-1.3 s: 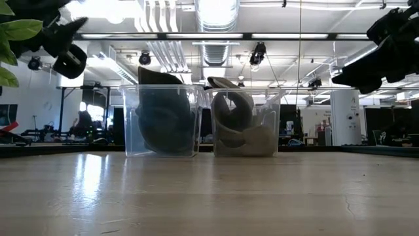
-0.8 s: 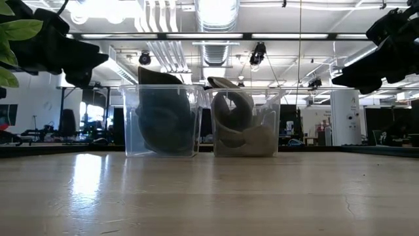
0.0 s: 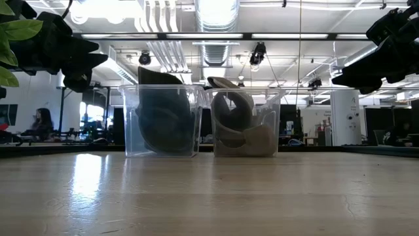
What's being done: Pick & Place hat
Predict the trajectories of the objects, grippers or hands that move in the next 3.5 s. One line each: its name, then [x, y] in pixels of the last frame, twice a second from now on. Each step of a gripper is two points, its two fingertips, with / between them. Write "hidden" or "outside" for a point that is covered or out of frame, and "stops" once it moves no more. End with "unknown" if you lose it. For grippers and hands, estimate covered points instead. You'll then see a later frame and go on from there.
robot's right gripper: [341, 73]/[332, 81] [341, 73]/[332, 81] [347, 44]/[333, 57] [353, 46]/[334, 56] [351, 47]/[333, 56] stops

